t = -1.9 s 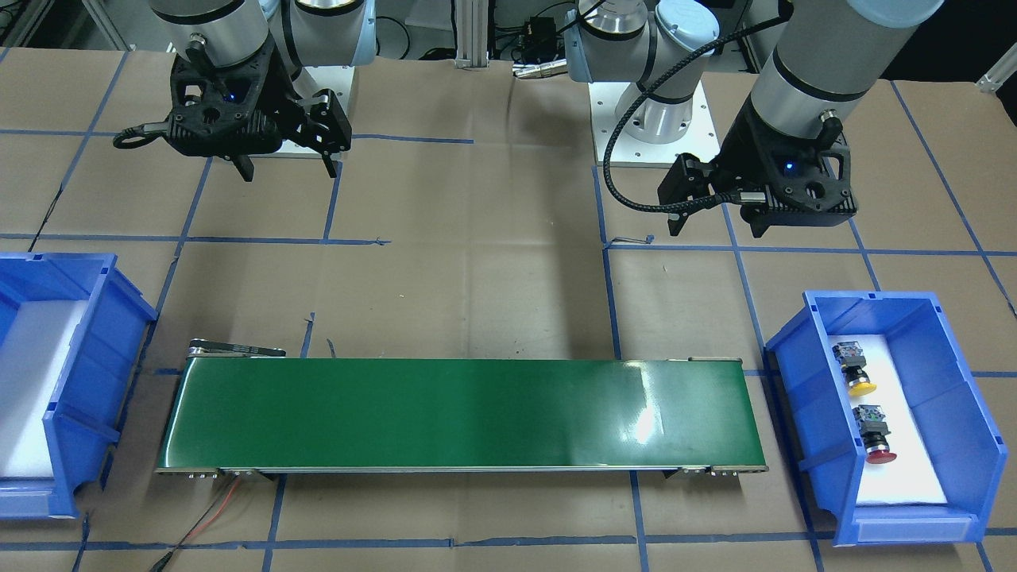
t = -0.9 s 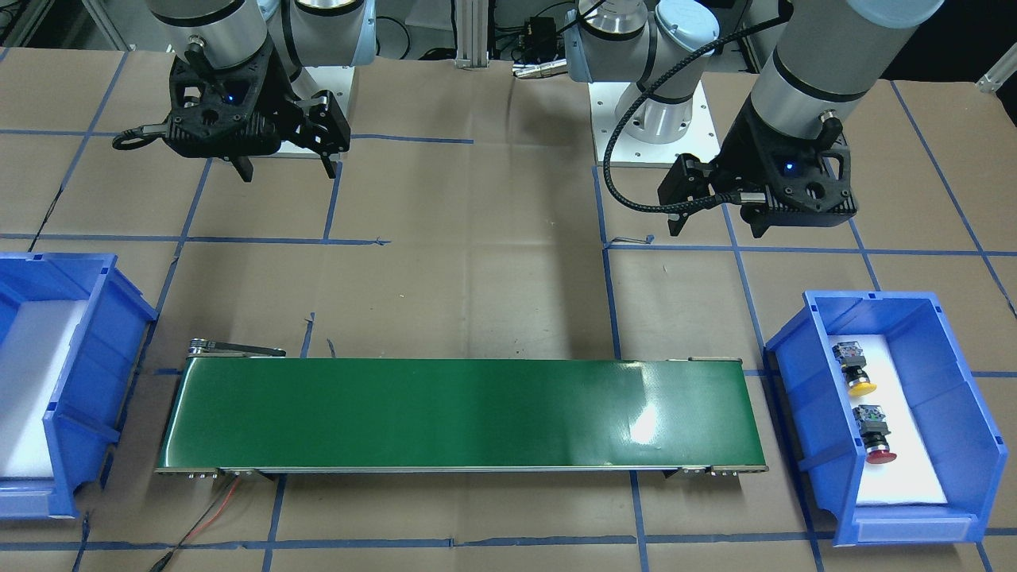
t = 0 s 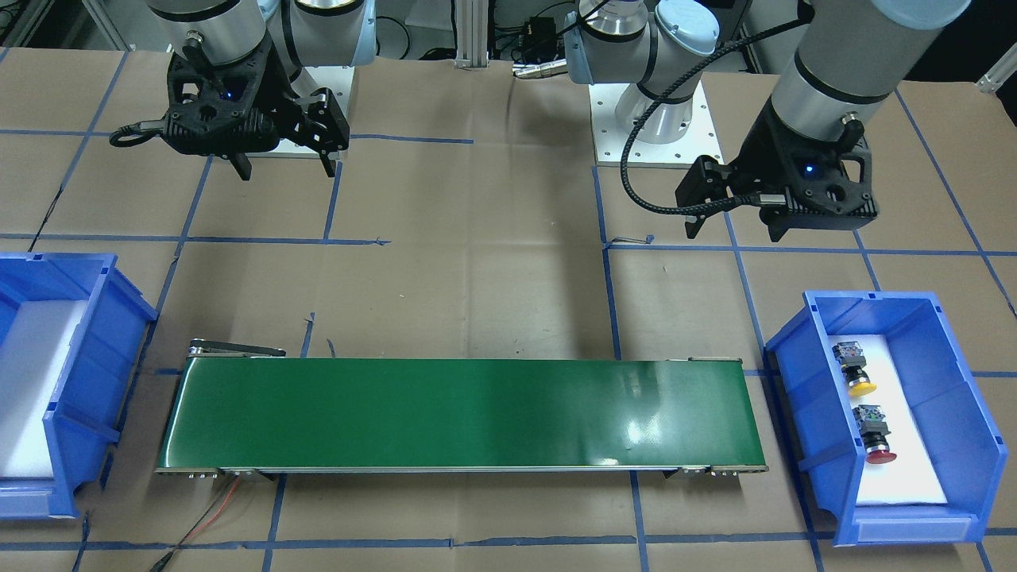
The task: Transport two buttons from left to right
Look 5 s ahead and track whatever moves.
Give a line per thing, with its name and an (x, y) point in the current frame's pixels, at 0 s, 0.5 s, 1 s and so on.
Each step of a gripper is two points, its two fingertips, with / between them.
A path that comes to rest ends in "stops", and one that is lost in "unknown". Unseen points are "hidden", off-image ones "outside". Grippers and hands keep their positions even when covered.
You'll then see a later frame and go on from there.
robot's left gripper: (772, 237)/(697, 234) (877, 260)/(806, 260) (946, 289)/(880, 291) (954, 328)/(891, 329) (940, 357)/(882, 357) (908, 368)/(852, 368) (882, 363)/(829, 364) (875, 355)/(829, 358) (861, 364)/(838, 365) (901, 359)/(877, 359) (932, 325)/(903, 324)

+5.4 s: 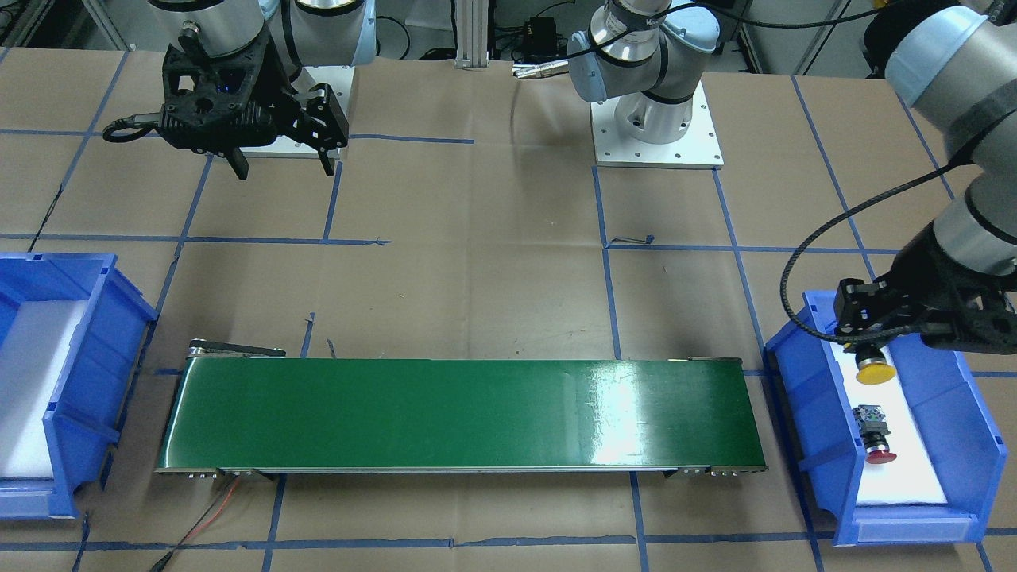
yellow push button: (868, 351) (776, 374) (685, 396) (665, 401) (649, 405) (634, 408) (617, 408) (601, 408) (584, 408) (568, 408) (551, 408)
robot's left gripper: (869, 340)/(837, 338) (756, 350)/(726, 349) (691, 381)/(663, 381) (684, 395)/(655, 394) (723, 393)/(658, 393) (762, 336)/(687, 335) (791, 317)/(715, 316) (910, 323)/(838, 322) (954, 348)/(886, 344) (946, 392)/(882, 388) (915, 426)/(857, 423)

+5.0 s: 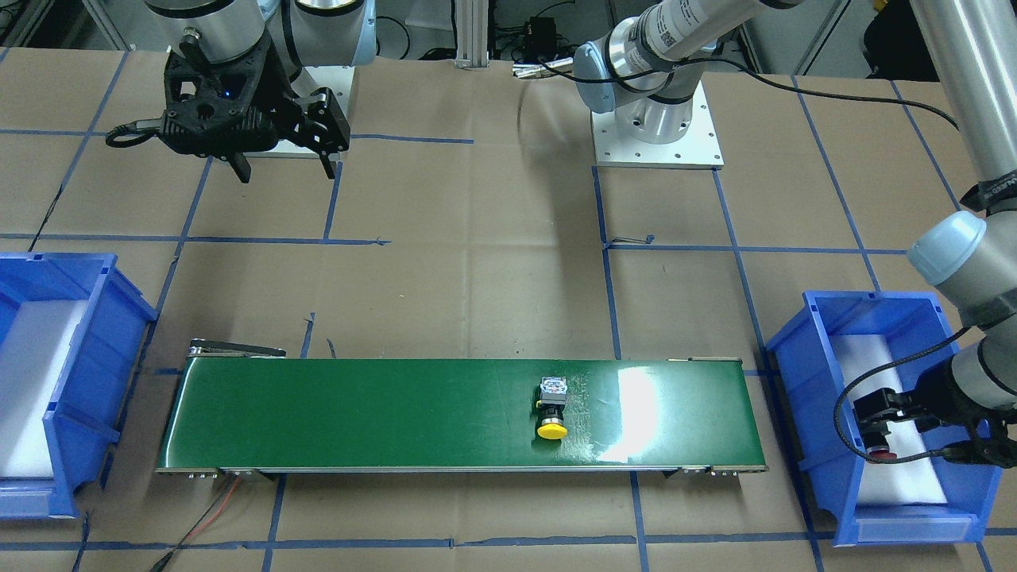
yellow push button: (551, 408) (535, 408) (519, 408) (501, 408) (485, 408) (466, 408) (448, 408) (431, 408) (414, 408) (396, 408) (378, 408)
red push button: (874, 434) (875, 434) (875, 434) (885, 429) (927, 388) (935, 363) (862, 373) (766, 393) (722, 402) (703, 406) (683, 410)
robot's left gripper: (916, 425)/(858, 422) (904, 433)/(848, 431) (889, 436)/(854, 435) (895, 435)/(869, 434) (934, 400)/(906, 399) (957, 358)/(928, 358) (863, 371)/(833, 374) (763, 385)/(734, 390) (727, 411)/(701, 416) (718, 408)/(688, 414) (756, 400)/(694, 411)
robot's right gripper: (332, 172)/(253, 175) (331, 185)/(254, 188) (331, 198)/(252, 202) (327, 209)/(245, 213) (328, 217)/(248, 221) (329, 219)/(249, 222) (330, 222)/(251, 226) (337, 291)/(260, 295) (326, 335)/(252, 337) (325, 346)/(254, 347) (328, 358)/(259, 358)

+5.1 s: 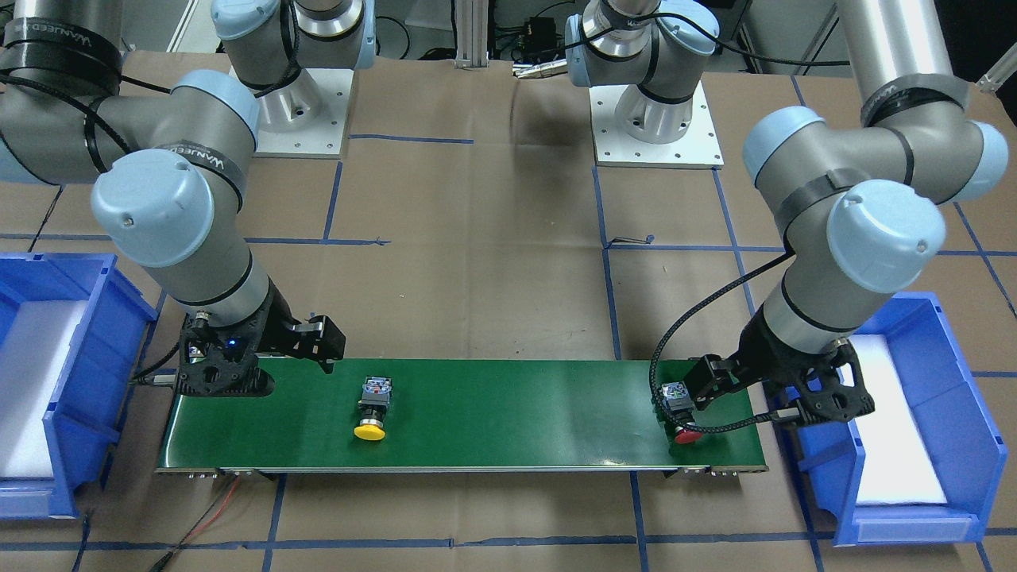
yellow push button: (373, 408) (353, 408) (337, 408) (322, 408) (307, 408) hidden hidden hidden (27, 329) (43, 334) (56, 339)
red push button: (679, 411) (660, 411) (642, 412) (625, 412) (607, 413) (590, 413) (573, 413) (556, 413) (539, 413) (522, 413) (504, 413)
robot's left gripper: (764, 391)/(699, 401) (775, 318)/(704, 325) (760, 252)/(686, 255) (743, 240)/(669, 243) (740, 238)/(665, 239) (736, 231)/(662, 232) stops
robot's right gripper: (329, 365)/(259, 365) (330, 393)/(262, 389) (336, 403)/(271, 396) (340, 407)/(278, 400) (330, 404)/(287, 399) (236, 384)/(207, 380) (21, 330)/outside outside (40, 328)/(12, 327) (63, 334)/(36, 334) (81, 334)/(45, 334)

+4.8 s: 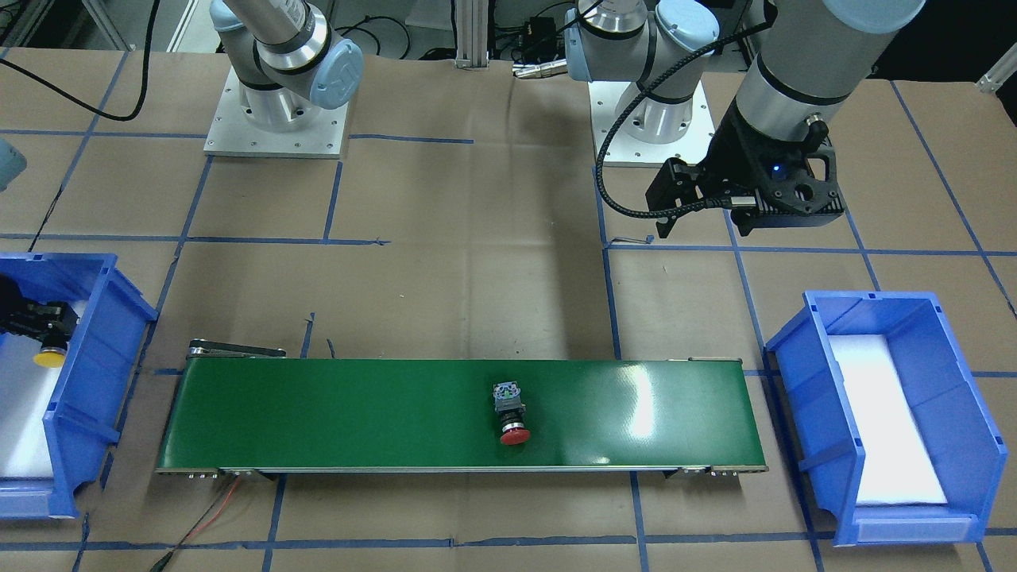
red push button: (510, 413) (493, 413) (475, 413) (458, 413) (440, 413) (421, 413) (403, 413) (385, 413) (368, 413) (350, 413) (333, 413)
robot's right gripper: (75, 335)/(47, 335) (81, 331)/(20, 330) (5, 323)/outside outside (166, 295)/(79, 286) (267, 288)/(181, 283) (285, 300)/(204, 297) (293, 328)/(215, 325) (308, 355)/(234, 354) (319, 390)/(248, 389) (331, 400)/(264, 400)

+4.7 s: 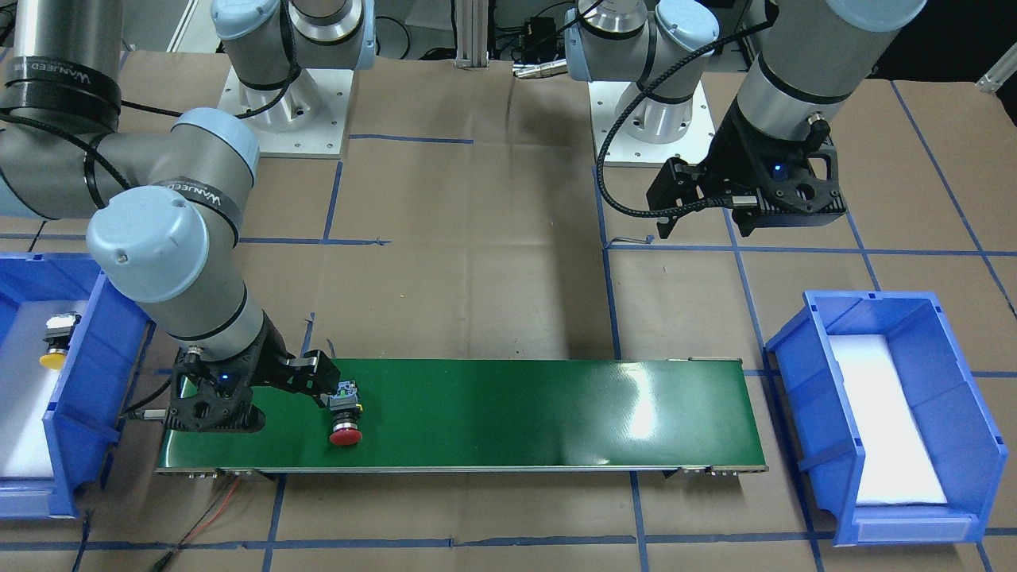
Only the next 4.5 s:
red push button: (343, 413) (327, 413) (311, 413) (280, 408) (223, 394) hidden hidden hidden hidden (21, 407)
robot's right gripper: (323, 397)/(253, 396) (334, 401)/(267, 401) (341, 406)/(277, 405) (333, 405)/(285, 405) (258, 387)/(228, 386) (72, 349)/(38, 347) outside (17, 362)/outside (32, 380)/(1, 383) (41, 397)/(10, 400)

